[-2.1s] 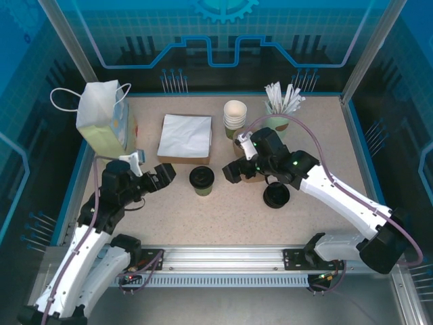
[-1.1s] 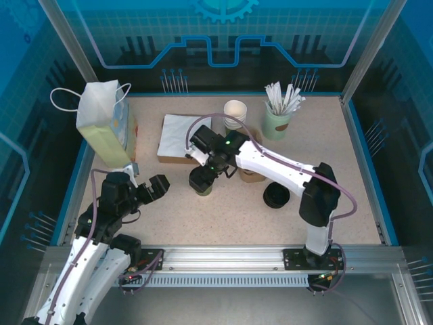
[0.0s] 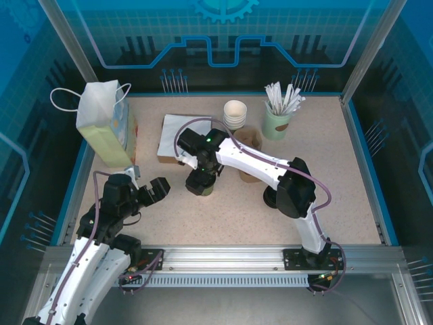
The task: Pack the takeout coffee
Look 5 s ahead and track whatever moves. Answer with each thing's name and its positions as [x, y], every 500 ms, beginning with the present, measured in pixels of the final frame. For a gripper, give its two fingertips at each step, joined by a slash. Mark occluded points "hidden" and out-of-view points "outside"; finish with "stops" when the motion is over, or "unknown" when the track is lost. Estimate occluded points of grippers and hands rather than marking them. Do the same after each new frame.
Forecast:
green coffee cup with black lid: [204, 181] [204, 181] [204, 181] [204, 181] [204, 181] [204, 181] [204, 181] [204, 181] [204, 181] [206, 180] [220, 171]
robot's right gripper: [197, 189]/[210, 169] [197, 189]/[209, 168] [198, 189]/[210, 168] [198, 188]/[211, 167] [198, 188]/[210, 167] [198, 188]/[210, 168] [198, 188]/[211, 167] [198, 188]/[211, 168] [199, 190]/[211, 170] [199, 192]/[210, 174] [211, 184]/[225, 167]

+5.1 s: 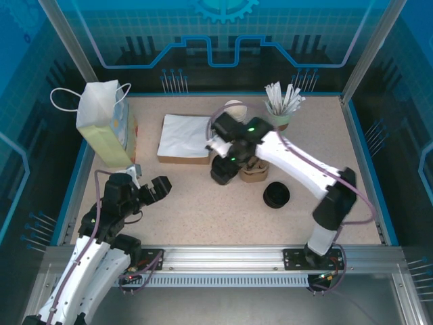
green coffee cup with black lid: [223, 169] [259, 159] [295, 150] [302, 149] stops
robot's left gripper: [149, 190]/[168, 182] [152, 187]/[170, 178] [153, 186]/[171, 177] [153, 186]/[171, 177] [153, 186]/[171, 177] [152, 185]/[171, 176] [151, 179]/[171, 169] [147, 154]/[170, 146] [107, 123]/[133, 112] [66, 113]/[94, 100] [52, 123]/[78, 110]
robot's right gripper: [219, 178]/[234, 162] [281, 152]/[302, 146] [295, 148]/[316, 146] [292, 150]/[313, 148] [294, 149]/[318, 148] [299, 142]/[325, 142] [288, 154]/[308, 154] [281, 166]/[299, 170] stops

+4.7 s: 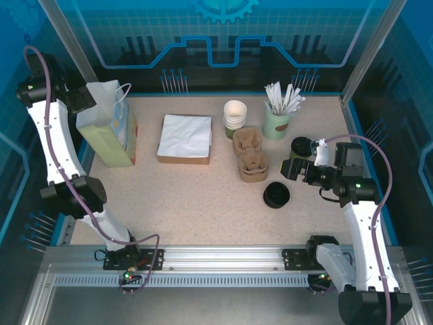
paper bag with white handles: [108, 124] [108, 124] [106, 113] [104, 101] [109, 97] [141, 124] [172, 147] [192, 168] [199, 176] stops
robot's left gripper: [58, 116]/[86, 104] [61, 123]/[82, 111] [78, 117]/[81, 114] [75, 106]/[76, 106] [84, 105]/[84, 105] [114, 137]/[114, 137] [142, 153]/[142, 153] [173, 167]/[173, 167] [178, 173]/[178, 173] [168, 172]/[183, 166] [155, 172]/[173, 165]
robot's right gripper: [281, 166]/[299, 170] [281, 164]/[299, 169] [281, 164]/[299, 169] [282, 164]/[300, 169] [283, 166]/[301, 170] [283, 165]/[301, 171] [282, 164]/[300, 172] [280, 164]/[299, 172] [275, 165]/[294, 173] [265, 163]/[280, 169] [262, 158]/[272, 162]

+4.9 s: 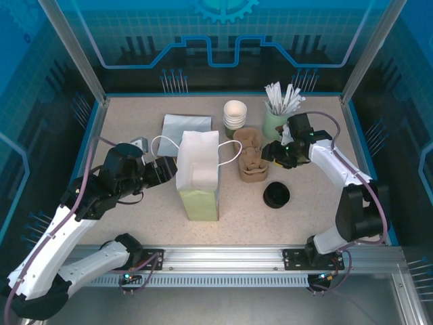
brown pulp cup carrier: [251, 153] [251, 153] [252, 153] [252, 153] [253, 152] [252, 149] [253, 142] [256, 124] [265, 110] [263, 105] [261, 100]
robot's left gripper: [155, 171]/[174, 165] [154, 172]/[173, 165] [154, 171]/[173, 165] [154, 171]/[173, 165] [154, 169]/[173, 162] [155, 166]/[173, 159] [155, 165]/[174, 158] [159, 160]/[178, 153] [188, 143]/[203, 137] [230, 118]/[245, 113] [239, 116]/[251, 113]
robot's right gripper: [263, 158]/[273, 163] [263, 160]/[267, 162] [263, 160]/[264, 160] [263, 159]/[263, 160] [266, 159]/[266, 159] [264, 156]/[264, 156] [266, 146]/[266, 146] [270, 134]/[270, 134] [279, 125]/[279, 125] [280, 116]/[280, 116] [276, 117]/[276, 117]

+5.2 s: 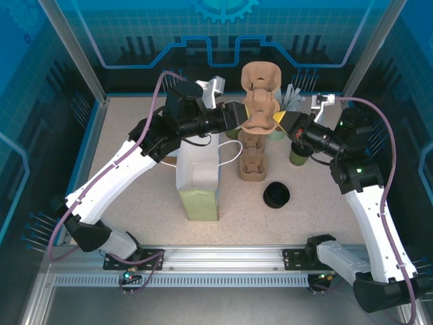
brown pulp cup carrier: [260, 97] [259, 100] [257, 106] [258, 127] [258, 129] [258, 131] [258, 131] [259, 133] [257, 135] [249, 138] [225, 142]
robot's left gripper: [241, 115]/[249, 113] [244, 114]/[245, 114] [239, 123]/[239, 123] [238, 144]/[239, 144] [238, 146]/[239, 146] [239, 147]/[240, 147] [239, 147]/[240, 147] [241, 147]/[242, 148] [238, 147]/[245, 149] [190, 139]/[204, 141] [158, 173]/[172, 168]
robot's right gripper: [276, 116]/[276, 116] [275, 117]/[276, 118] [280, 130]/[289, 133] [279, 136]/[301, 118] [268, 149]/[284, 118] [254, 145]/[265, 116] [253, 142]/[262, 119] [255, 139]/[260, 126] [255, 140]/[259, 128] [252, 142]/[256, 131] [220, 147]/[222, 135]

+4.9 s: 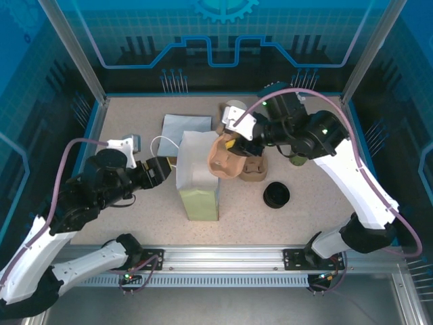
paper bag with white handles: [199, 175] [199, 175] [199, 175] [202, 175] [203, 174] [205, 173] [206, 173] [209, 173] [211, 173] stops
brown pulp cup carrier: [229, 141] [208, 147] [200, 153] [204, 156] [206, 156] [208, 149] [208, 146] [212, 155] [216, 160] [220, 164] [220, 172]
robot's left gripper: [155, 165]/[170, 162] [169, 176]/[182, 171] [175, 176]/[185, 172] [175, 177]/[183, 174] [181, 176]/[185, 174] [183, 176]/[185, 175] [184, 176]/[186, 176] [187, 174]/[188, 173] [190, 171]/[191, 170] stops
robot's right gripper: [228, 145]/[231, 132] [201, 150]/[204, 139] [197, 156]/[201, 146] [204, 160]/[208, 151] [208, 157]/[212, 148] [210, 149]/[214, 142] [210, 146]/[215, 139] [214, 159]/[217, 150] [219, 167]/[222, 159] [221, 173]/[223, 164] [223, 180]/[225, 172]

